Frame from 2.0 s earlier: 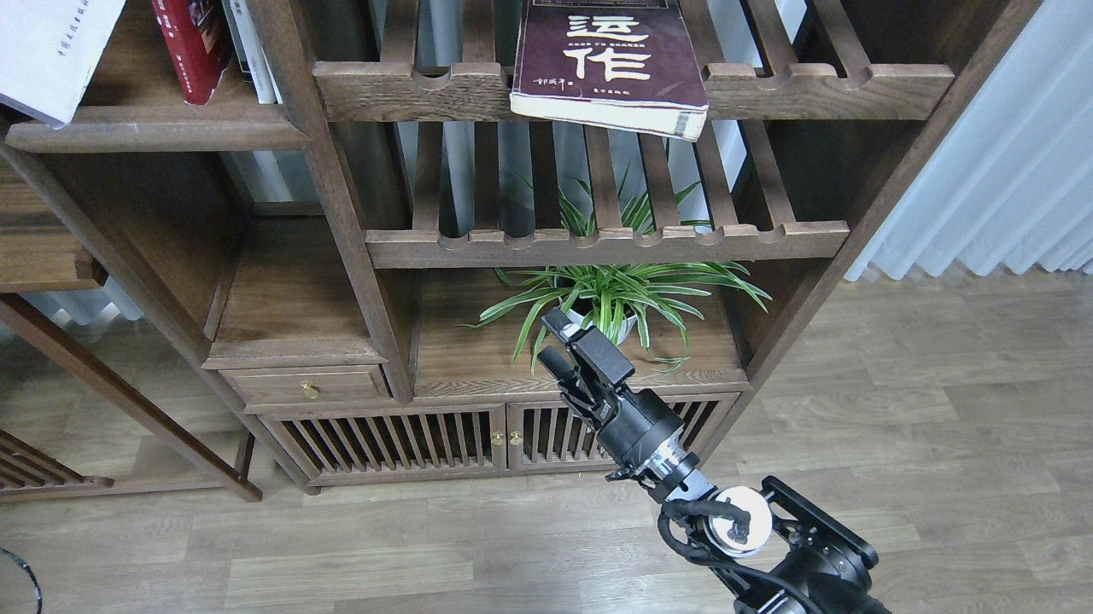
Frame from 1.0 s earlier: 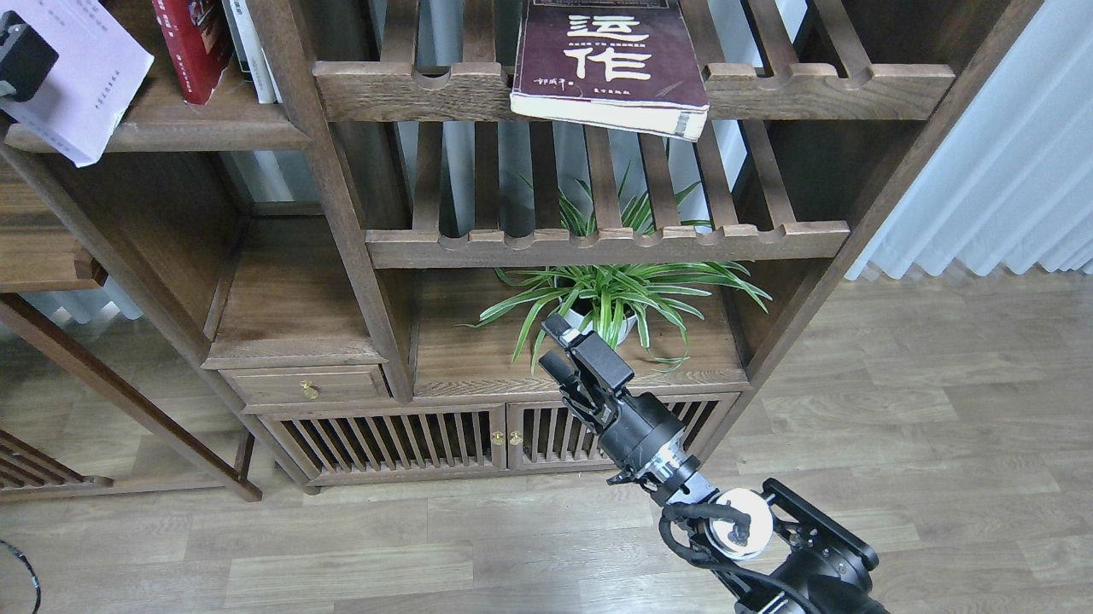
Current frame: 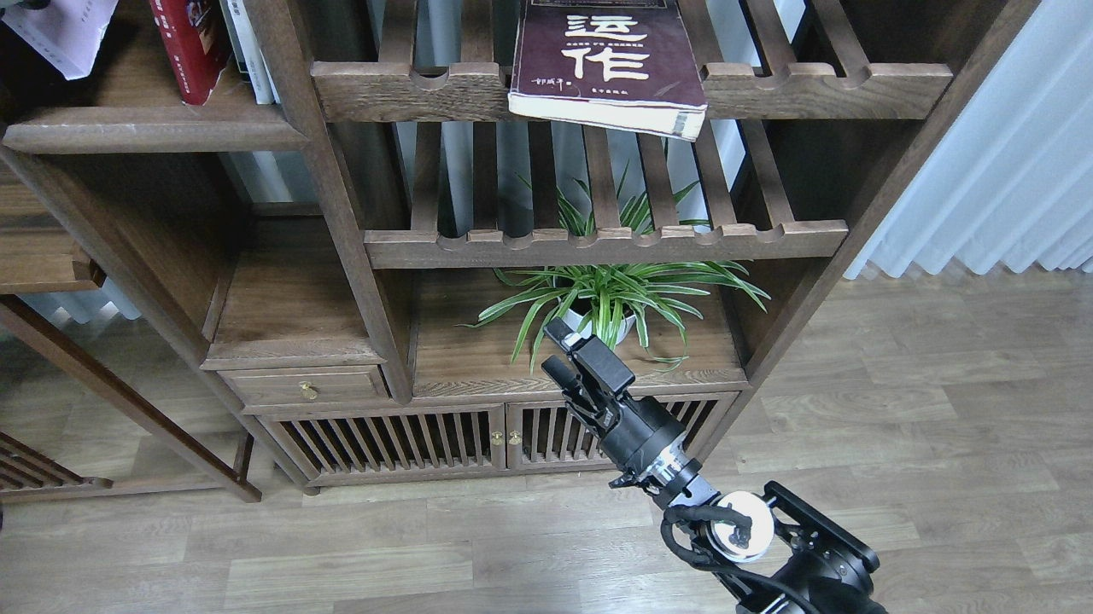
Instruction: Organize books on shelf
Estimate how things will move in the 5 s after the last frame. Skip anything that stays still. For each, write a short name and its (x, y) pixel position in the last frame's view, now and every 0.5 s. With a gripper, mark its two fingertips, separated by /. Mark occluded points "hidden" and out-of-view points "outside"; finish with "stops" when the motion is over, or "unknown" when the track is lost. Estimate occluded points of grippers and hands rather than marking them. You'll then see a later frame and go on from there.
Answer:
pale lavender book: (65, 22) (92, 24) (105, 27) (116, 33) (126, 39) stops
robot's left gripper: outside outside outside outside outside outside outside outside outside (129, 110)/(240, 148) (270, 140)/(363, 182)
robot's right gripper: (571, 323)/(515, 367) (566, 325)/(510, 370) (568, 325)/(512, 371) (567, 330)/(511, 375) (557, 338)/(502, 386) (557, 339)/(502, 387) (555, 341)/(500, 389) (555, 338)/(500, 386) (554, 278)/(490, 327) (620, 163)/(543, 202) (629, 90)/(551, 123)

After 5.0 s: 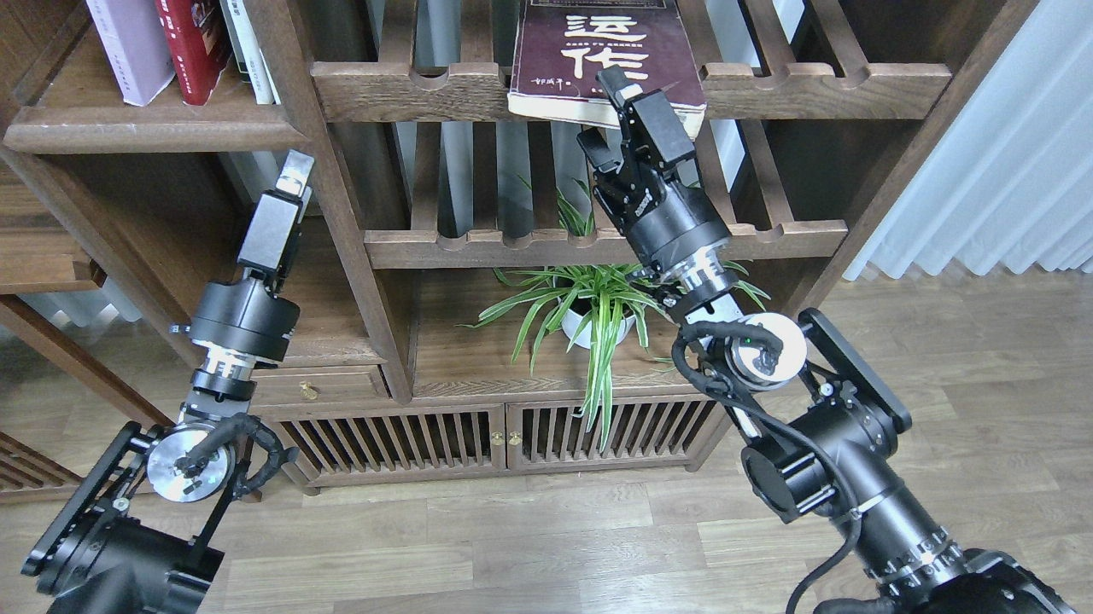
maroon book with white Chinese characters: (608, 58) (608, 55) (613, 51) (615, 50) (625, 54) (587, 86) (556, 97) (499, 119) (451, 138) (441, 150) (450, 153)
robot's left gripper: (276, 142)/(368, 184) (338, 153)/(420, 203) (339, 151)/(423, 201) (350, 160)/(434, 212) (320, 122)/(413, 172) (345, 33)/(441, 105) (269, 4)/(363, 89) (337, 59)/(415, 143) (366, 83)/(437, 166) (379, 84)/(446, 163) (416, 112)/(461, 174)
robot's right gripper: (629, 88)/(551, 121) (632, 67)/(559, 97) (625, 63)/(588, 77) (613, 76)/(609, 77) (619, 68)/(615, 69) (595, 129)/(591, 131) (564, 135)/(560, 137) (508, 157)/(504, 160) (476, 183)/(472, 186) (466, 194)/(462, 198) (458, 204)/(454, 207)

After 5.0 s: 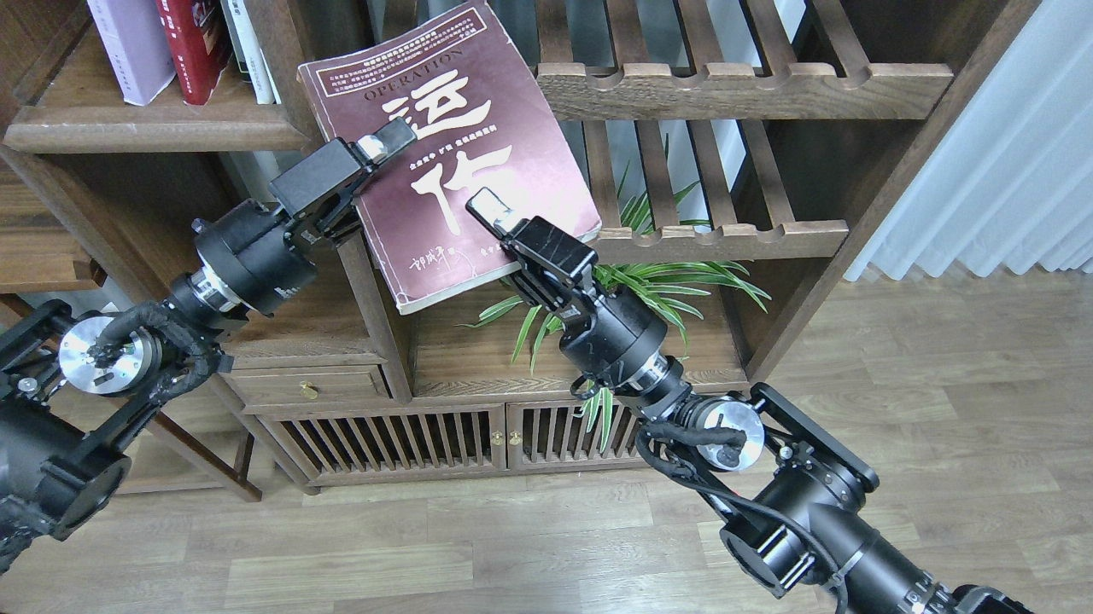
maroon book with white Chinese characters: (451, 153) (453, 145) (447, 139) (448, 137) (433, 140) (340, 140) (207, 102) (89, 55) (68, 26) hidden hidden
robot's left gripper: (417, 112)/(461, 173) (440, 122)/(465, 159) (457, 134)/(459, 138) (453, 133)/(456, 137) (451, 135)/(453, 139) (357, 138)/(360, 143) (203, 81)/(207, 87) outside outside outside outside
robot's right gripper: (458, 204)/(454, 207) (454, 206)/(451, 210) (452, 208)/(448, 212) (461, 200)/(438, 224) (492, 181)/(442, 229) (621, 110)/(553, 142) (634, 108)/(566, 138) (627, 112)/(559, 143) (613, 133)/(547, 165) stops

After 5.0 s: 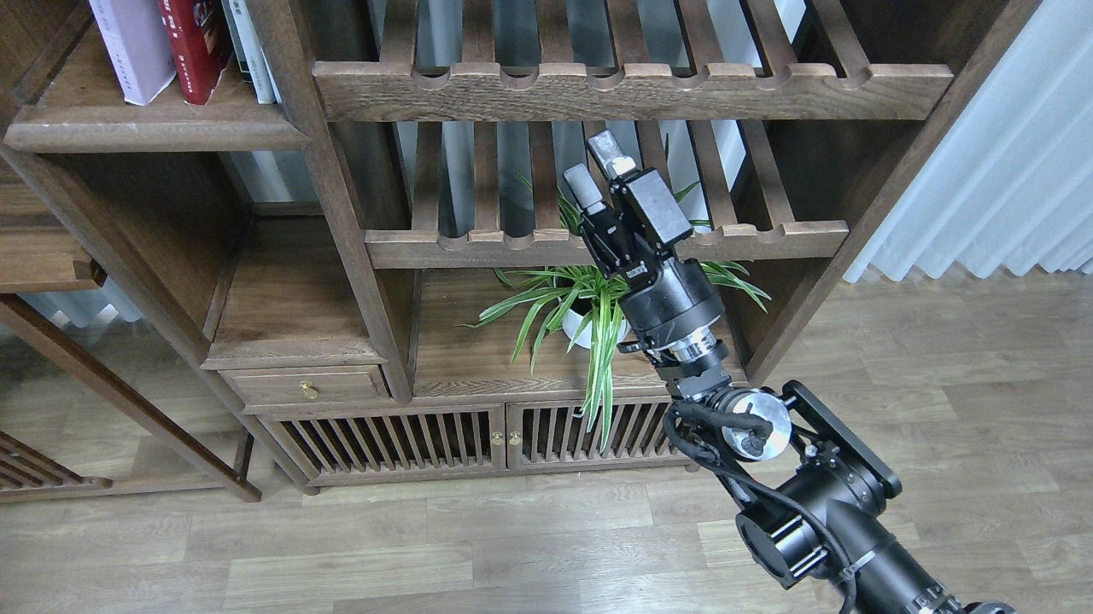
maroon book with white Chinese characters: hidden hidden hidden (10, 5) (54, 12) (60, 18) (58, 19) (55, 19) (59, 24) (69, 37) (87, 46)
robot's right gripper: (609, 137)/(543, 170) (598, 143)/(533, 178) (596, 146)/(531, 181) (596, 148)/(531, 183) (590, 156)/(525, 192) (584, 167)/(521, 204) stops

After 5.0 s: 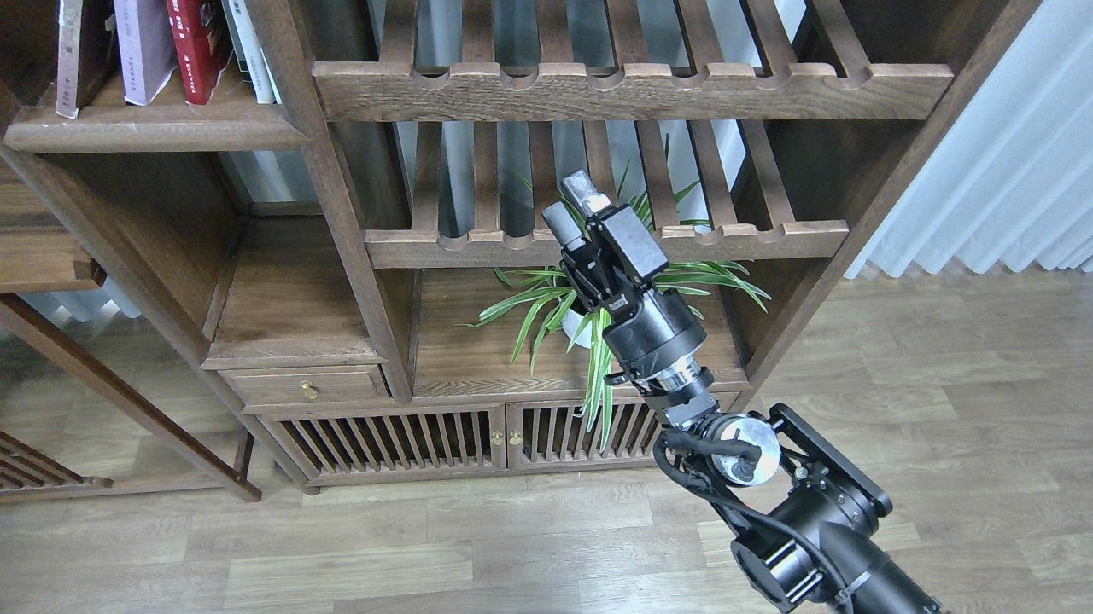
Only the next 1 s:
robot's right gripper: (585, 175)/(522, 211) (589, 162)/(521, 201) (586, 142)/(506, 192)

